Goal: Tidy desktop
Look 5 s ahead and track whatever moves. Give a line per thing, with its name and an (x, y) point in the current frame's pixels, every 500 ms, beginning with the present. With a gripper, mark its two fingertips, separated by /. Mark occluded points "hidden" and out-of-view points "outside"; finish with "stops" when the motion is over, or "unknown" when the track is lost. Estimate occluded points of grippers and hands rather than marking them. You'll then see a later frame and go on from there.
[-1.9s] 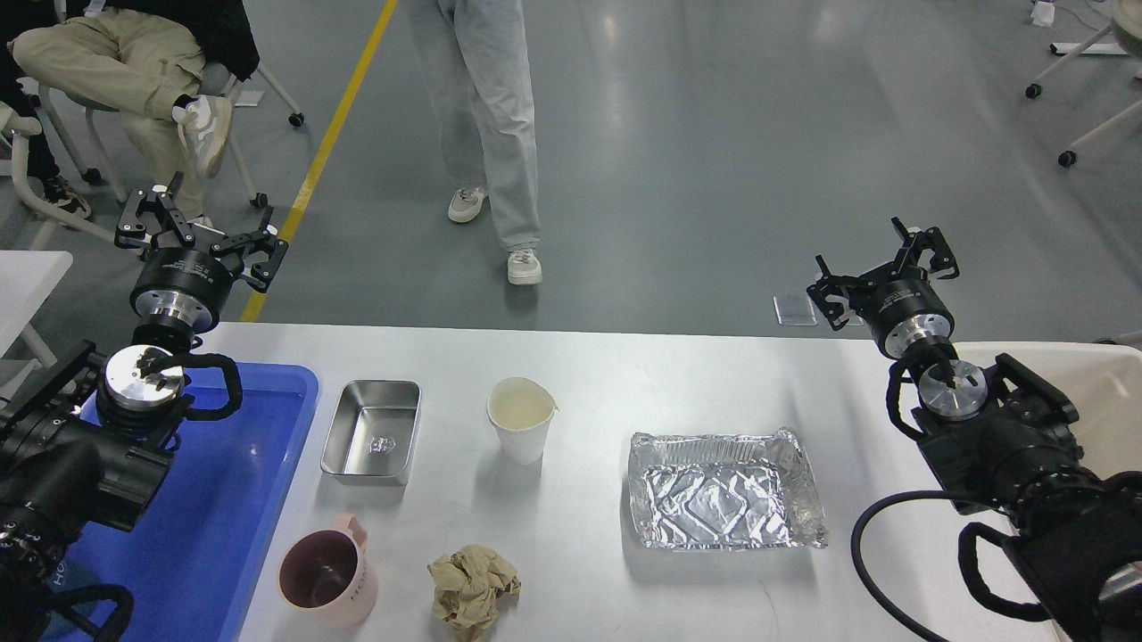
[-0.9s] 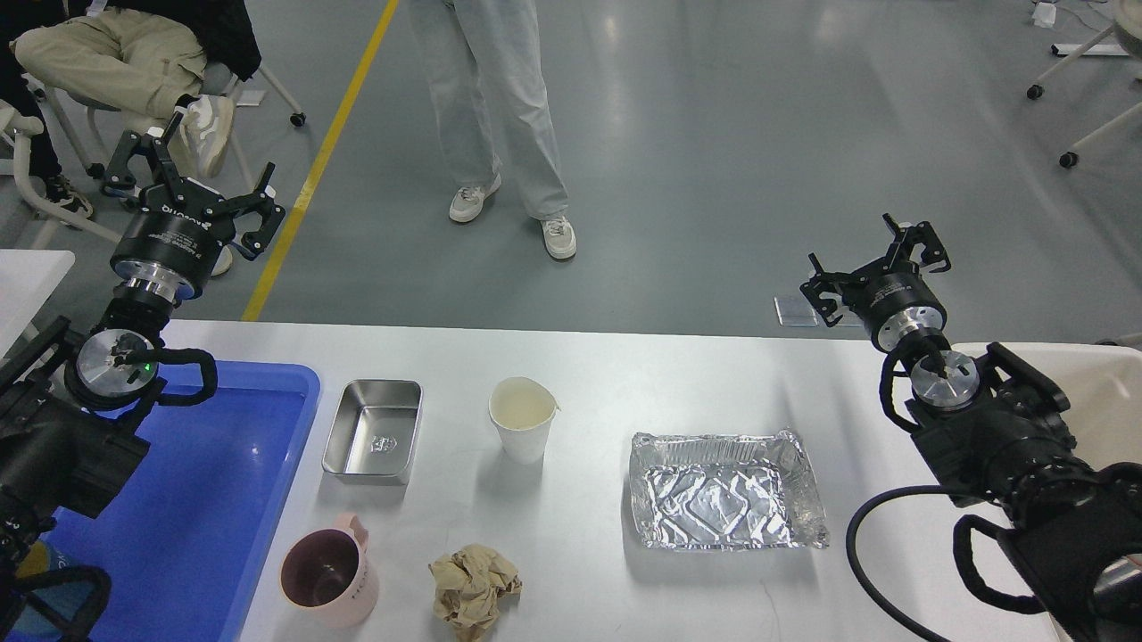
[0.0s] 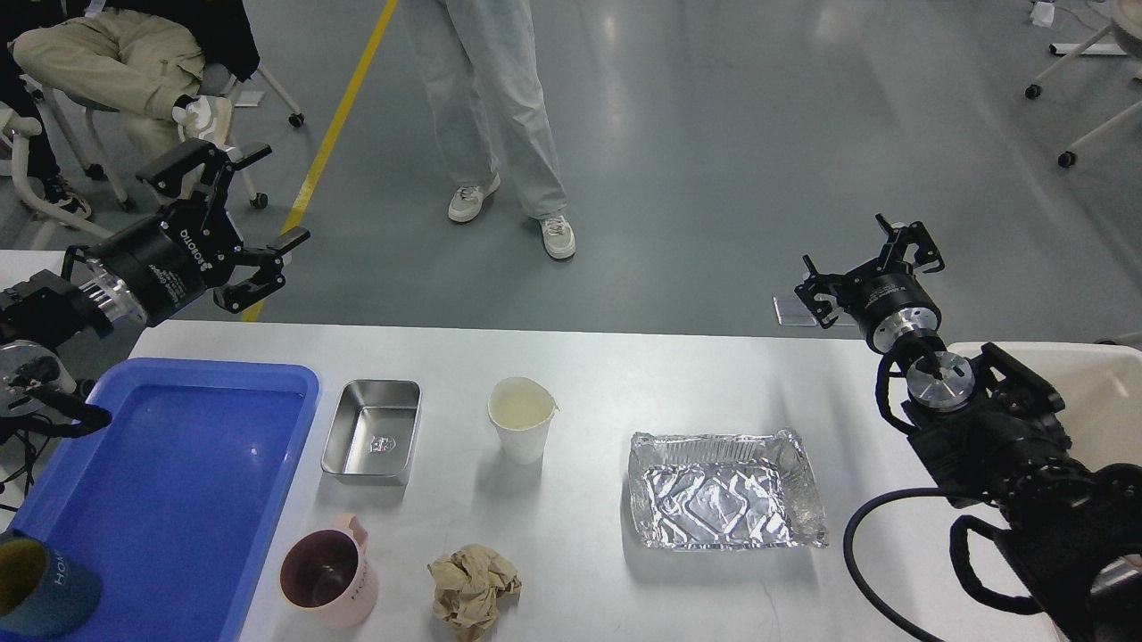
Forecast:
robot's left gripper: (288, 174)/(308, 249) (299, 328)/(257, 362) (178, 382)/(117, 409) (105, 412)/(36, 438) (116, 457)/(47, 485) (128, 461)/(53, 489) (221, 502)/(153, 513) (288, 536)/(229, 539) (333, 558)/(287, 556) (313, 569)/(301, 568) (295, 568)/(295, 568)
robot's right gripper: (871, 216)/(806, 253) (873, 222)/(809, 260) (859, 230)/(795, 267) (855, 237)/(791, 273) (852, 241)/(789, 277) (852, 240)/(789, 276) (847, 242)/(784, 278) (833, 236)/(770, 272) (820, 235)/(758, 272) stops

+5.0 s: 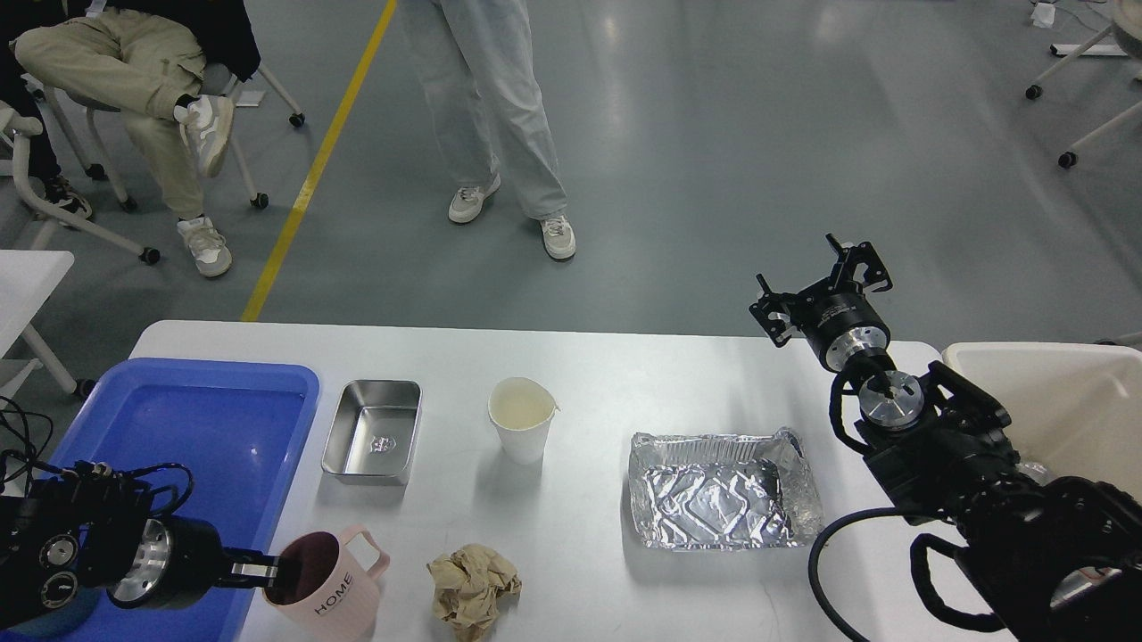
pink mug: (328, 583) (303, 582) (197, 547) (149, 541) (155, 567) (143, 577) (145, 592) stops
robot's left gripper: (295, 568)/(295, 568) (272, 566)/(272, 566) (149, 527)/(149, 527) (97, 524)/(97, 524) (116, 561)/(114, 562) (103, 569)/(78, 572) (120, 563)/(57, 573) (124, 559)/(40, 572) (90, 494)/(0, 514) (52, 290)/outside (11, 243)/outside

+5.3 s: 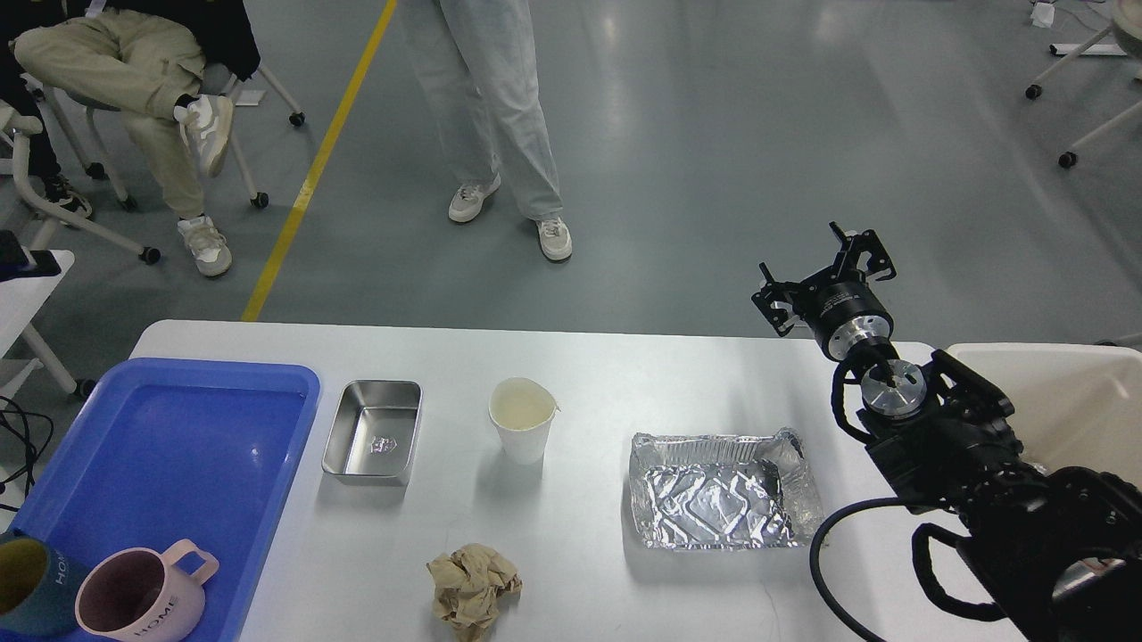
rectangular steel container: (373, 432) (373, 432) (373, 432) (373, 432) (373, 432) (373, 432) (374, 432) (376, 433) (351, 417) (274, 375) (206, 395)
robot's left gripper: (66, 265)/outside (265, 335)/(205, 357) (321, 382)/(263, 393) (352, 397)/(294, 406) (368, 403)/(314, 413) (362, 413)/(323, 420) (351, 428)/(331, 431) (341, 442)/(341, 442) (304, 424)/(303, 424) (218, 368)/(217, 369) (162, 429)/(160, 429)

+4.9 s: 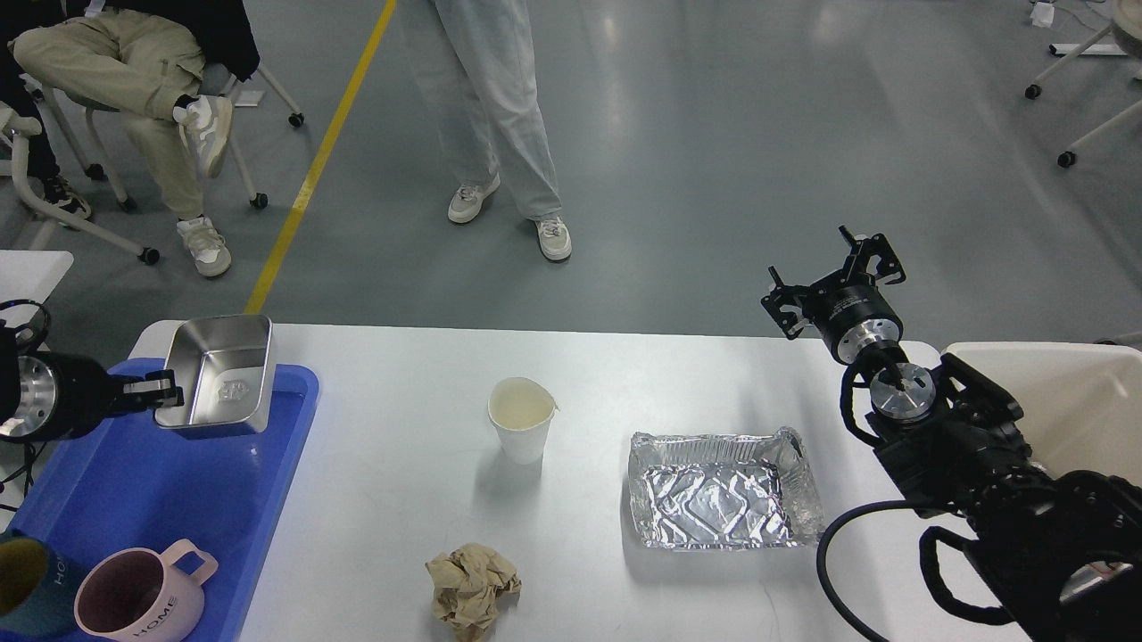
rectangular steel container: (218, 376) (171, 422) (133, 429) (150, 435) (171, 444) (176, 442) (175, 433) (175, 432) (175, 432) (176, 432) (194, 440)
robot's left gripper: (172, 408)/(170, 408) (145, 449)/(143, 450) (100, 463)/(96, 465) (124, 467)/(113, 474) (149, 477)/(134, 488) (164, 462)/(121, 493) (168, 447)/(111, 490) stops

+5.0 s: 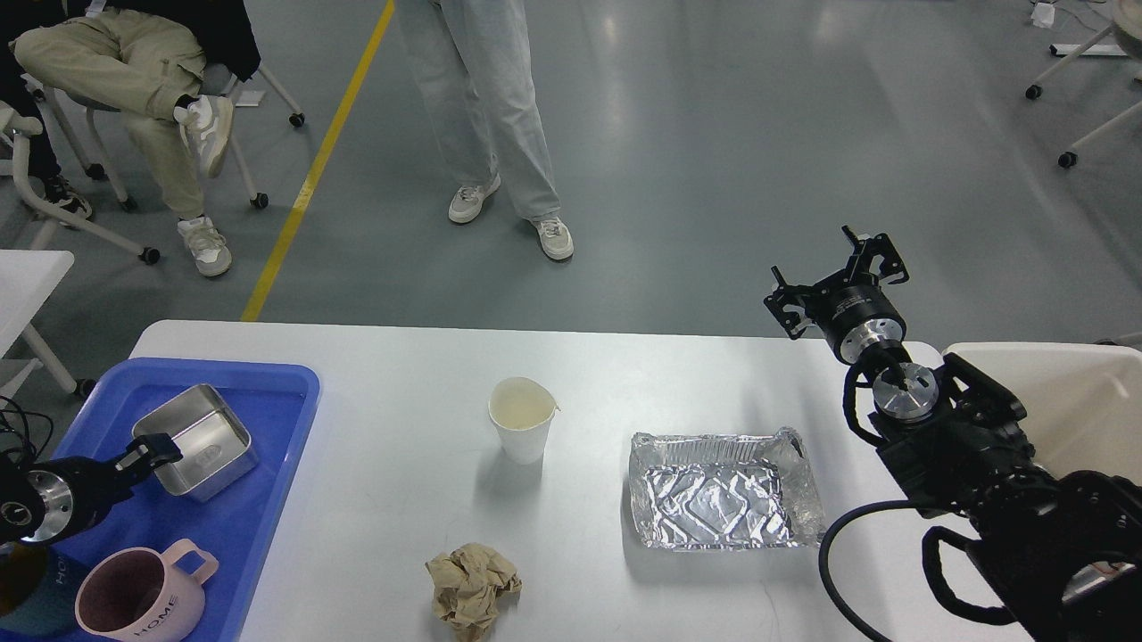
robot's left gripper: (174, 448)/(116, 493) (172, 310)/(126, 358) (218, 55)/(224, 129) (155, 64)/(225, 127) (182, 121)/(260, 166) (184, 137)/(262, 180) (180, 144)/(260, 184) (183, 164)/(262, 203) (181, 166)/(259, 205) (178, 172)/(256, 212) (177, 177)/(255, 216)
robot's right gripper: (838, 226)/(775, 263) (838, 225)/(775, 262) (843, 228)/(779, 265) (865, 217)/(800, 254) (908, 198)/(838, 237) (874, 216)/(828, 273) (870, 268)/(875, 333) (1014, 379)/(1063, 418) (1118, 364)/outside (1007, 405)/(1067, 426) (872, 463)/(927, 468)

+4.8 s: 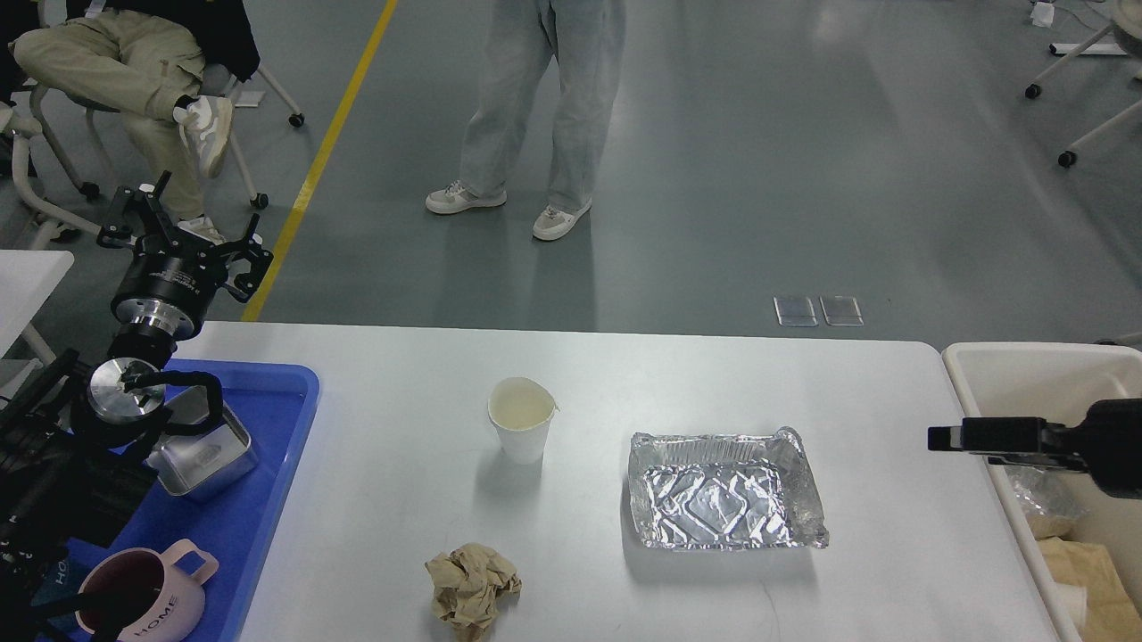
aluminium foil tray: (724, 490) (724, 490) (724, 490) (724, 490) (724, 490) (724, 490) (730, 476) (737, 443) (738, 396) (740, 362) (740, 368)
robot's left gripper: (177, 176)/(255, 215) (174, 179)/(252, 218) (171, 182)/(249, 220) (164, 180)/(243, 218) (164, 177)/(243, 216) (163, 175)/(242, 214) (162, 176)/(241, 215) (147, 169)/(227, 211) (160, 184)/(231, 235) (219, 197)/(283, 253) (288, 228)/(308, 294)
robot's right gripper: (906, 442)/(962, 452) (820, 481)/(874, 476) (786, 472)/(839, 464) (761, 476)/(813, 469) (762, 485)/(800, 482) (778, 494)/(779, 494) (778, 497)/(778, 497) (796, 437)/(796, 437) (793, 376)/(793, 376) (796, 380)/(796, 380) (796, 387)/(796, 387)

